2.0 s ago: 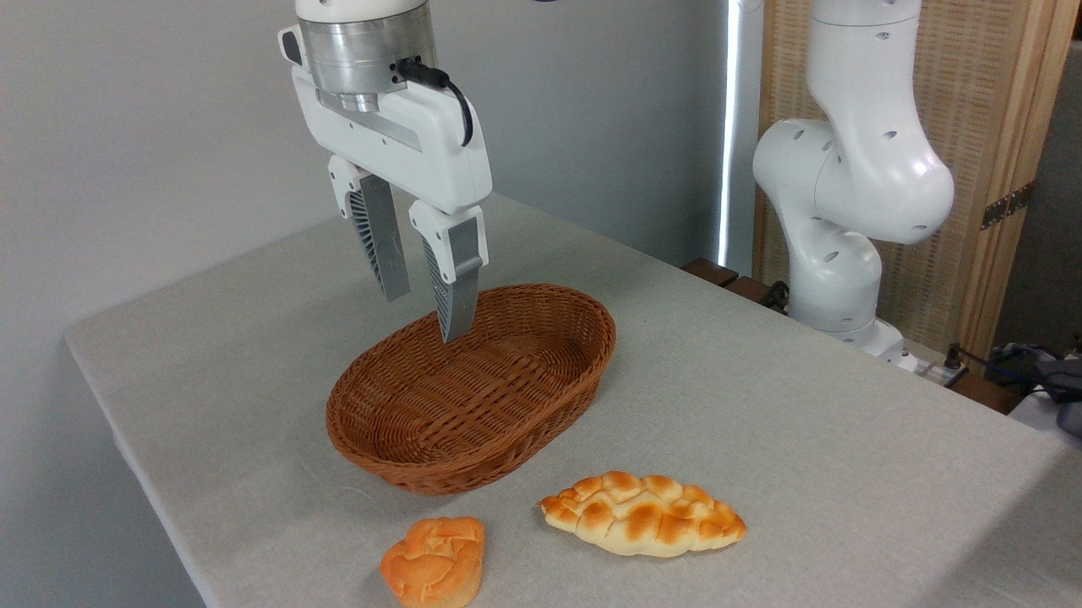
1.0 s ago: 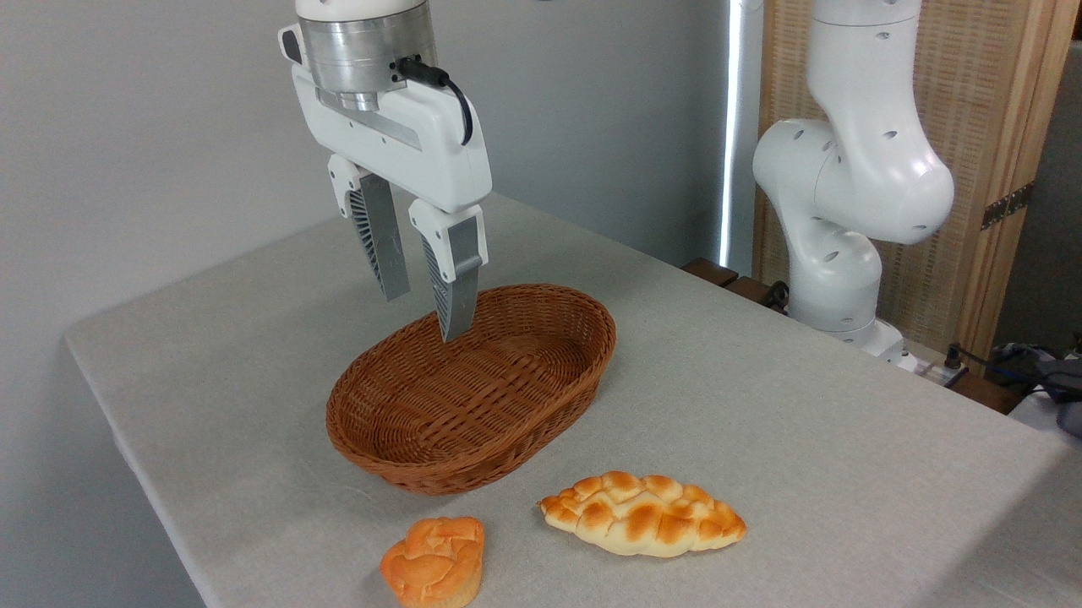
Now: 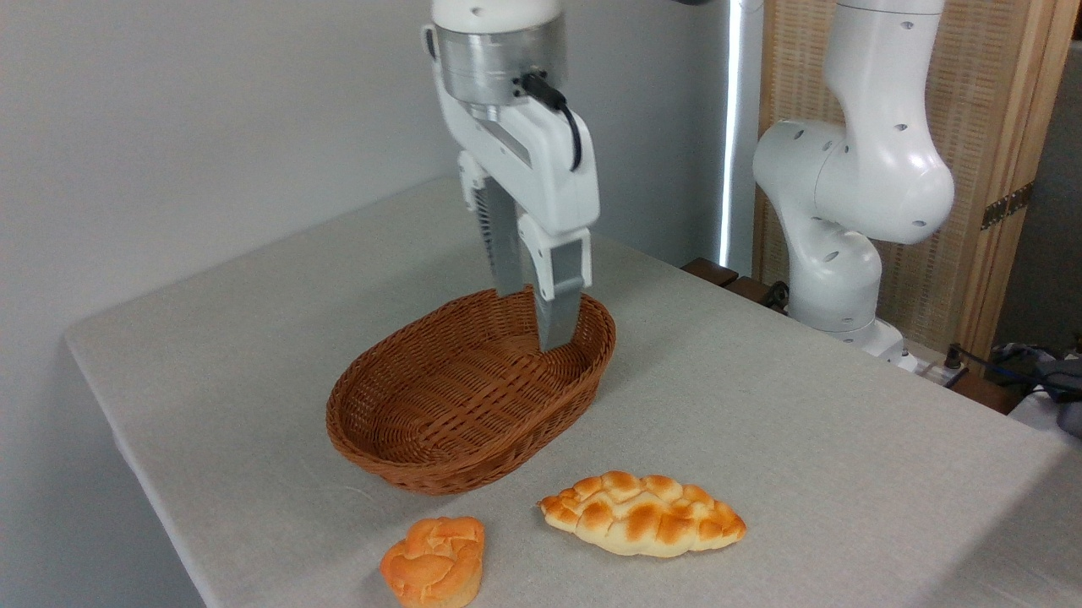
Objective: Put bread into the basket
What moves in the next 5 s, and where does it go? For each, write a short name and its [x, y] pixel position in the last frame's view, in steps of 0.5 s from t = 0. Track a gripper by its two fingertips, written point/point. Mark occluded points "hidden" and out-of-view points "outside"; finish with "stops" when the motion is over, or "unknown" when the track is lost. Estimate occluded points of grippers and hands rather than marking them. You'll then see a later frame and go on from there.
long braided bread loaf: [642, 513] [642, 513] [642, 513] [642, 513] [642, 513] [642, 513] [642, 513] [642, 512] [632, 506] [590, 484] [553, 462]
white gripper with grey fingers: [509, 294]/[555, 348] [585, 341]/[617, 405] [609, 393]/[620, 461] [627, 432]/[634, 505] [642, 460]/[642, 535] [634, 474]/[629, 548] [635, 482]/[628, 555] [636, 494]/[631, 546] [627, 495]/[624, 532] [588, 471]/[588, 507] [550, 450]/[557, 484]

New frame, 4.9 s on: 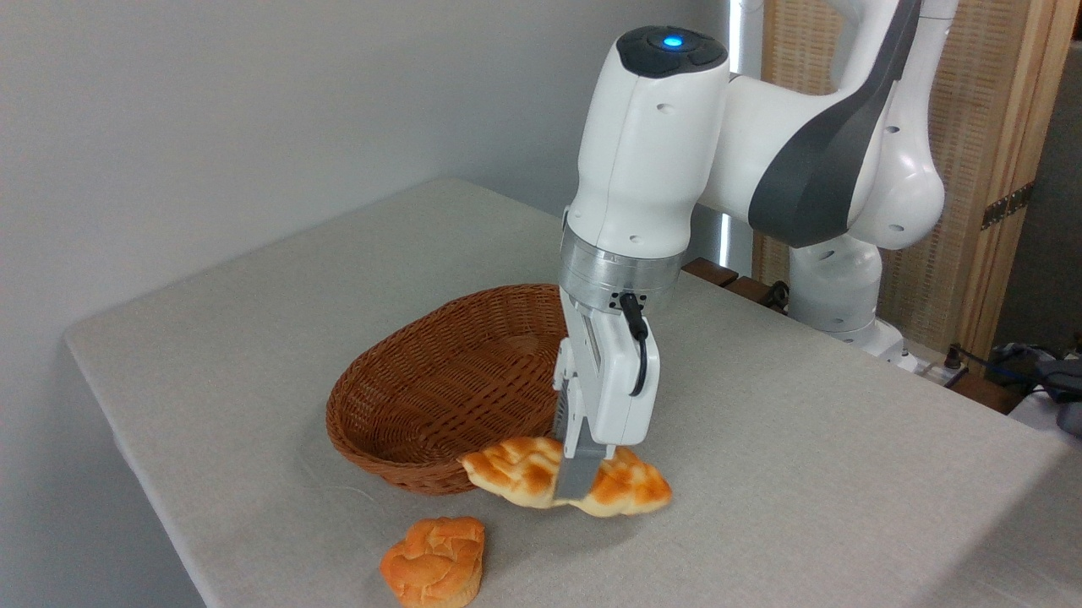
long braided bread loaf: [566, 476] [500, 404] [485, 348] [467, 337] [460, 345] [462, 358] [448, 390] stops
white gripper with grey fingers: [563, 463]/[568, 498] [497, 397]/[514, 427] [480, 343]/[506, 370] [460, 332]/[486, 357] [451, 340]/[479, 364] [451, 353]/[482, 377] [440, 339]/[490, 387] [436, 321]/[487, 368] [442, 275]/[499, 320] [430, 273]/[486, 311] [409, 289]/[467, 319]

